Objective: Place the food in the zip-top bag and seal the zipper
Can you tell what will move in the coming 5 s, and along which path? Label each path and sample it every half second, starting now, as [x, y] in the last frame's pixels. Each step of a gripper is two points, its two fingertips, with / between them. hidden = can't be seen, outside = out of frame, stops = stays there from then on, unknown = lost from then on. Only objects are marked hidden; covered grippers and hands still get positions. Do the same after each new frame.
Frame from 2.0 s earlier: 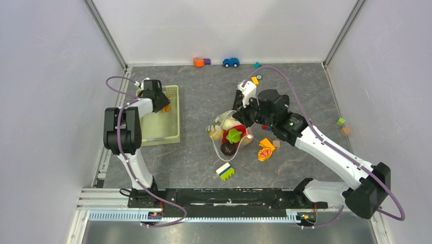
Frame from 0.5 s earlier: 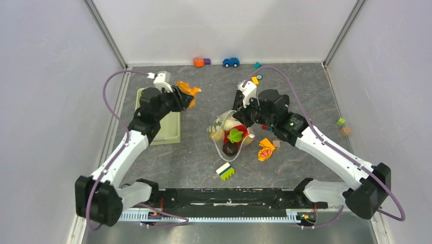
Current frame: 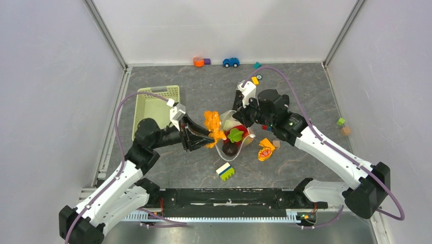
orange toy food piece: [214, 128] [225, 141] [233, 140] [234, 134] [227, 130] [230, 132] [231, 140] [230, 141] [219, 137] [208, 135] [205, 135]
clear zip-top bag with toy food: [229, 135] [230, 135] [232, 135] [232, 134] [232, 130] [233, 131] [231, 136] [232, 136] [225, 137] [216, 139] [214, 140]
robot's left gripper: [213, 133]/[214, 139] [224, 145]/[224, 146] [232, 144]/[234, 142] [232, 137]/[234, 135] [225, 134]/[228, 131] [225, 136]/[237, 130] [212, 126]/[223, 125] [209, 140]/[226, 140] [206, 135]/[206, 135] [191, 135]/[191, 135] [190, 136]/[190, 136]
robot's right gripper: [233, 115]/[233, 115] [232, 115]/[232, 115] [232, 115]/[232, 115] [233, 116]/[233, 116] [233, 116]/[233, 116] [232, 117]/[232, 117] [232, 116]/[232, 116] [231, 117]/[231, 117] [229, 119]/[230, 118] [224, 139]/[229, 117] [237, 167]/[237, 145]

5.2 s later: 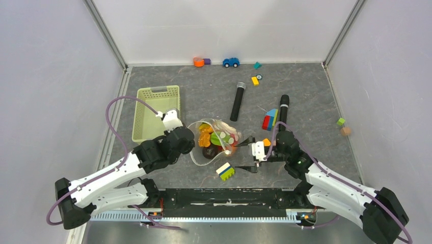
orange toy food piece: [205, 135] [205, 135] [205, 135] [205, 135] [208, 130] hidden hidden hidden [213, 131] stops
clear zip-top bag with toy food: [214, 140] [215, 141] [215, 141] [215, 142] [216, 135] [221, 132] [224, 132] stops
robot's left gripper: [191, 136]/[191, 136] [193, 137]/[193, 137] [194, 138]/[194, 138] [194, 138]/[194, 138] [183, 134]/[201, 132] [227, 122]/[235, 142] [240, 123]/[239, 144] [245, 131]/[242, 144] [243, 127]/[241, 138] [240, 132]/[240, 132] [239, 126]/[239, 127]
robot's right gripper: [234, 167]/[233, 148] [229, 166]/[228, 148] [225, 162]/[225, 145] [224, 153]/[224, 149] [229, 141]/[229, 141] [233, 125]/[233, 125] [238, 127]/[238, 127] [237, 130]/[237, 130] [236, 133]/[236, 133] [237, 132]/[237, 132] [239, 127]/[239, 127]

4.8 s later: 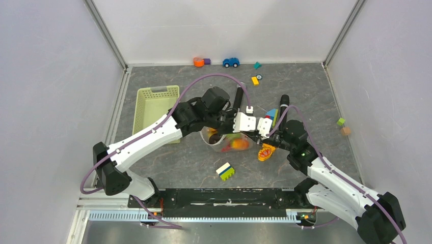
orange toy food piece: [213, 129] [214, 127] hidden hidden [223, 124] hidden hidden hidden hidden hidden hidden
clear zip-top bag with toy food: [225, 134] [227, 135] [228, 133] [231, 132] [234, 130] [233, 132] [232, 132] [233, 132] [240, 129] [248, 126] [248, 124]
robot's left gripper: [240, 129]/[240, 129] [234, 123]/[234, 125] [227, 120]/[227, 121] [223, 118]/[223, 120] [221, 110]/[222, 126] [229, 113]/[230, 133] [232, 118]/[232, 130] [233, 123]/[233, 123] [232, 119]/[232, 119] [226, 117]/[226, 117] [218, 111]/[218, 111]
robot's right gripper: [239, 129]/[239, 129] [240, 125]/[240, 125] [242, 122]/[242, 122] [251, 117]/[251, 117] [254, 117]/[254, 117] [252, 119]/[252, 119] [251, 120]/[251, 120] [254, 119]/[254, 119] [266, 113]/[266, 113] [273, 113]/[273, 113] [275, 113]/[275, 113]

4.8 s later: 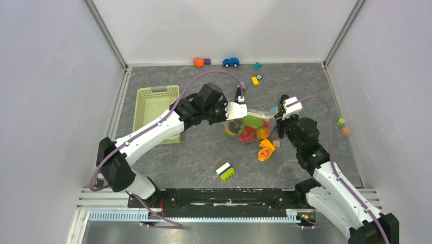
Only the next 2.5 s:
orange toy food piece: hidden hidden [220, 114] [205, 113] hidden [218, 109]
clear zip-top bag with toy food: [250, 125] [246, 124] [231, 126] [211, 129] [221, 122] [228, 121]
black microphone with silver head: [238, 101] [235, 100] [228, 98] [219, 97] hidden [207, 95]
robot's left gripper: [223, 114]/[223, 114] [213, 108]/[213, 108] [204, 103]/[204, 103] [195, 93]/[196, 94] [202, 81]/[213, 96] [174, 74]/[196, 74]
robot's right gripper: [275, 113]/[275, 113] [273, 113]/[273, 113] [259, 120]/[259, 120] [240, 131]/[240, 131] [250, 115]/[258, 113] [279, 110]/[300, 112]

